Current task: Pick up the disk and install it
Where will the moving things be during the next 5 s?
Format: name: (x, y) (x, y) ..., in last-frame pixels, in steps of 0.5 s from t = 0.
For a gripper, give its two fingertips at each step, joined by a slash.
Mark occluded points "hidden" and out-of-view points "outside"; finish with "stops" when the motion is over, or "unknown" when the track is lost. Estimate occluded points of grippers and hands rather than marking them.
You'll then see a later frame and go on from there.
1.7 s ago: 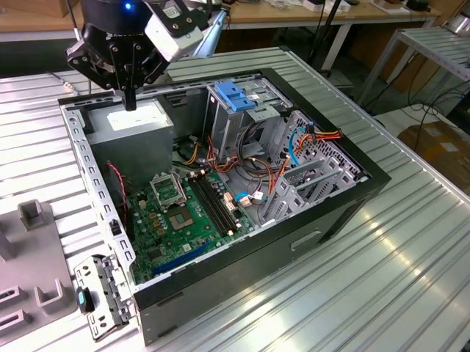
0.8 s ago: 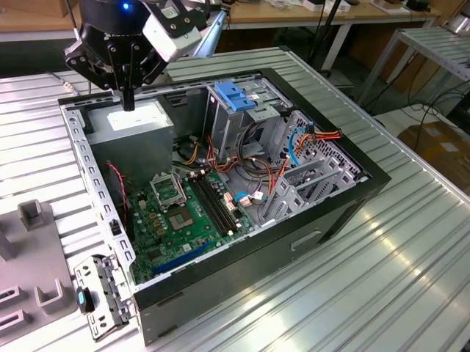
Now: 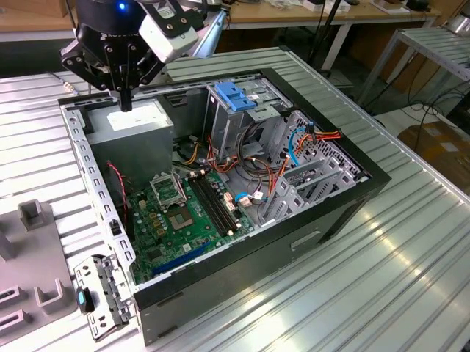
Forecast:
gripper: (129, 112)/(129, 112) (129, 112)/(128, 112) (128, 112)/(128, 112) (123, 113)/(122, 113) (122, 113)/(121, 113) (121, 114)/(120, 114) (119, 114)/(119, 114) (119, 114)/(118, 114) (117, 114)/(117, 114) stops

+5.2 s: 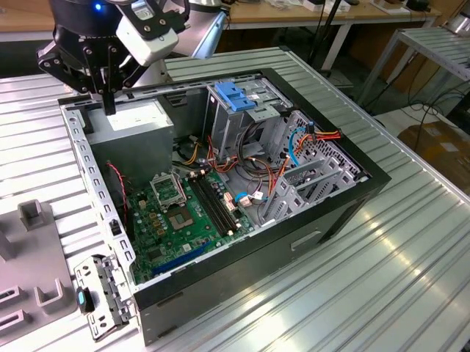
gripper: (113, 115)/(113, 115) (112, 115)/(111, 116) (111, 116)/(110, 116) (110, 116)/(109, 116) (108, 116)/(107, 116) (107, 117)/(107, 117) (106, 117)/(105, 117) (105, 117)/(104, 117) (103, 117)/(103, 117) stops

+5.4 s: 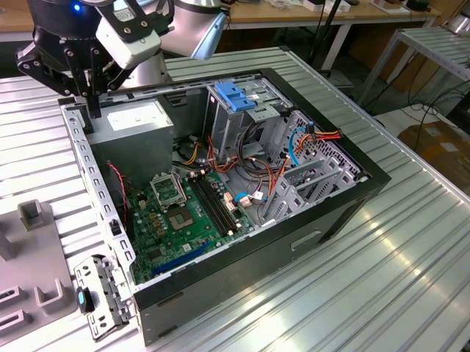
gripper: (99, 118)/(98, 118) (97, 119)/(97, 119) (96, 119)/(95, 119) (94, 120)/(94, 120) (93, 120)/(92, 120) (92, 120)/(91, 120) (91, 120)/(90, 120) stops

